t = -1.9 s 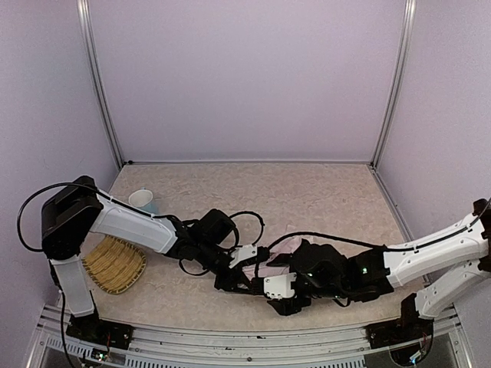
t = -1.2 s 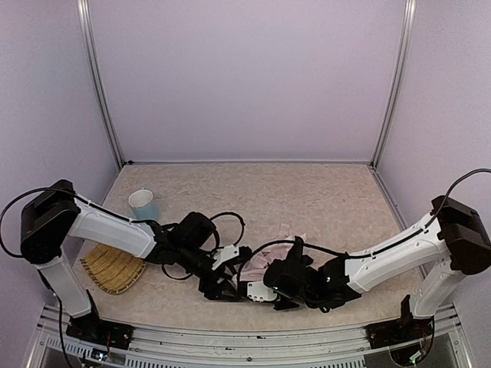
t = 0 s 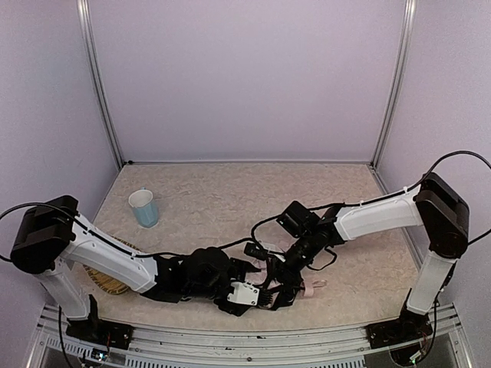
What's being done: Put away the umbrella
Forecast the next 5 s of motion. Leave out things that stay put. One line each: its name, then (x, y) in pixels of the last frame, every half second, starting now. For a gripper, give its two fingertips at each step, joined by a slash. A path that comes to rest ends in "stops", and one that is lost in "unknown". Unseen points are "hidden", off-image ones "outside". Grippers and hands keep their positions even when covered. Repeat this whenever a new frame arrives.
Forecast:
pink folding umbrella: (275, 281) (276, 277) (276, 273) (276, 271) (276, 268) (277, 271) (277, 275) (273, 274) (271, 238) (257, 189) (254, 184)
robot's left gripper: (258, 270)/(253, 302) (261, 272)/(259, 288) (261, 272)/(260, 286) (263, 273)/(263, 285) (260, 271)/(261, 283) (262, 275)/(261, 285) (263, 279)/(262, 288) (254, 274)/(252, 291) (223, 231)/(227, 253) (240, 234)/(244, 264) (256, 252)/(256, 252)
robot's right gripper: (263, 293)/(263, 287) (268, 289)/(270, 276) (302, 254)/(320, 248) (283, 288)/(292, 287) (283, 272)/(294, 267) (278, 282)/(284, 248) (281, 295)/(278, 264) (274, 285)/(273, 276) (281, 258)/(283, 249) (268, 195)/(270, 184) (265, 192)/(266, 180)

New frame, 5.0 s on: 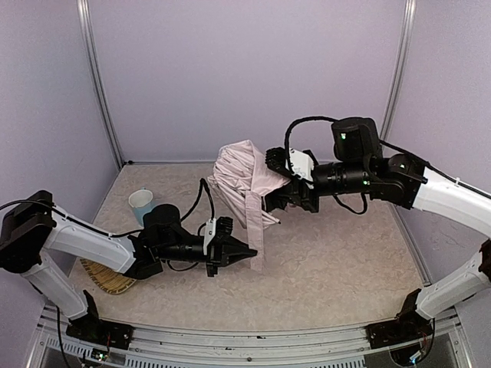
pink folding umbrella: (253, 184) (259, 182) (269, 191) (258, 253) (256, 282) (249, 283) (246, 282) (247, 279) (249, 282) (251, 282) (254, 280)
robot's left gripper: (256, 251)/(256, 252) (252, 250)/(252, 250) (240, 234)/(240, 235) (255, 223)/(255, 223) (252, 245)/(252, 245) (245, 242)/(245, 243) (213, 180)/(224, 190) (222, 247)/(230, 273) (239, 264)/(238, 293) (243, 276)/(241, 296) (247, 279)/(246, 292)
robot's right gripper: (265, 192)/(266, 180) (271, 189)/(272, 177) (286, 199)/(286, 187) (268, 270)/(266, 257) (262, 302)/(262, 293) (251, 295)/(253, 287) (250, 297)/(251, 290) (254, 293)/(254, 289) (261, 294)/(261, 292) (263, 295)/(263, 293) (265, 290)/(267, 286)

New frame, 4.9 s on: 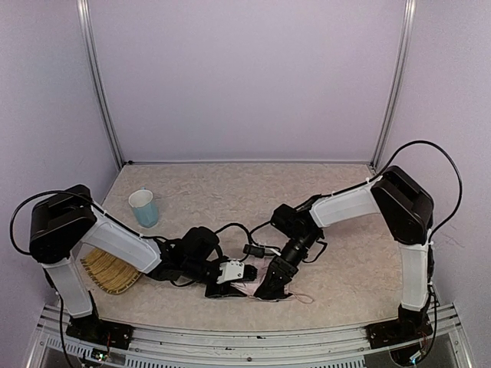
pink folding umbrella: (253, 281) (256, 278) (260, 276) (264, 275) (264, 277) (258, 287) (252, 297) (257, 295) (261, 297) stops
robot's left gripper: (246, 281)/(245, 294) (247, 276)/(246, 288) (253, 276)/(252, 287) (253, 277)/(252, 285) (248, 273)/(247, 285) (233, 263)/(233, 291) (235, 279)/(235, 309) (245, 292)/(245, 299) (249, 292)/(248, 301) stops
robot's right gripper: (265, 292)/(266, 289) (266, 286)/(269, 277) (277, 269)/(282, 248) (278, 296)/(276, 265) (270, 284)/(270, 275) (264, 297)/(264, 287) (264, 305)/(264, 297) (268, 305)/(268, 290) (280, 252)/(288, 235) (273, 269)/(279, 266) (262, 280)/(262, 280)

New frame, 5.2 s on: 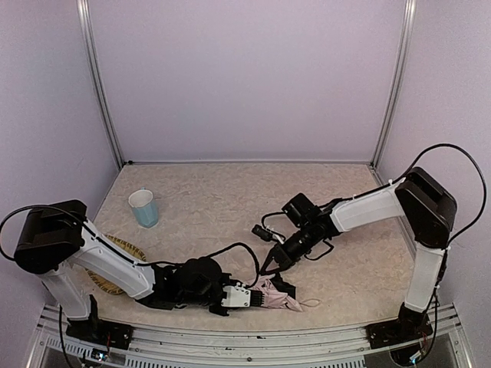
pink folding umbrella: (263, 295) (267, 292) (268, 291) (267, 292) (267, 292) (265, 291) (261, 282) (266, 256) (254, 208) (250, 198) (255, 197)
robot's left gripper: (250, 290)/(249, 299) (252, 288)/(252, 297) (253, 284)/(252, 293) (251, 286)/(251, 295) (251, 286)/(251, 295) (249, 285)/(249, 294) (236, 266)/(239, 291) (217, 245)/(226, 271) (243, 238)/(248, 261) (253, 241)/(255, 255) (255, 249)/(255, 249)
robot's right gripper: (262, 272)/(262, 272) (261, 256)/(261, 256) (268, 256)/(268, 256) (284, 255)/(291, 236) (275, 306)/(280, 279) (268, 299)/(271, 283) (266, 287)/(267, 282) (275, 263)/(276, 257) (264, 214)/(266, 207) (261, 204)/(262, 196) (263, 205)/(264, 198)

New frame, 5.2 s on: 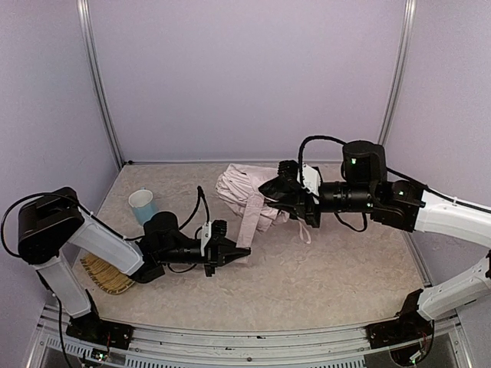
pink folding umbrella: (257, 197) (256, 238) (247, 276) (238, 288) (230, 295) (238, 301) (242, 306) (245, 308) (249, 309) stops
robot's left gripper: (249, 251)/(249, 251) (251, 216)/(251, 216) (251, 237)/(251, 237) (250, 225)/(250, 230) (225, 186)/(233, 197) (214, 250)/(220, 270) (234, 289)/(233, 321) (237, 302)/(236, 313) stops
robot's right gripper: (269, 201)/(270, 194) (270, 248)/(269, 241) (254, 293)/(255, 287) (239, 298)/(241, 294) (236, 305)/(237, 300) (249, 312)/(250, 308) (254, 315)/(255, 312) (257, 314)/(260, 305) (276, 273)/(287, 262) (263, 258)/(274, 253) (255, 271)/(270, 256)

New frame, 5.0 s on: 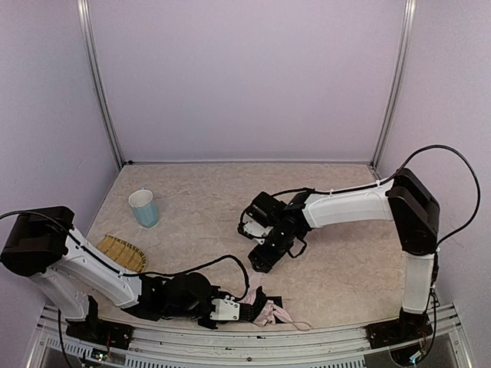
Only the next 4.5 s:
pink folding umbrella: (250, 309) (250, 309) (253, 307) (256, 303) (261, 294) stops
robot's left gripper: (239, 302)/(239, 313) (240, 301)/(239, 312) (241, 299)/(240, 310) (247, 296)/(246, 307) (248, 292)/(248, 303) (248, 290)/(249, 300) (248, 294)/(248, 302) (248, 293)/(248, 301) (249, 289)/(248, 301) (247, 288)/(246, 303)
robot's right gripper: (255, 268)/(270, 254) (255, 270)/(255, 270) (256, 254)/(256, 254) (257, 251)/(257, 251) (264, 266)/(264, 266) (258, 287)/(258, 287) (250, 301)/(250, 301) (251, 305)/(251, 305) (258, 309)/(258, 309) (260, 312)/(260, 312)

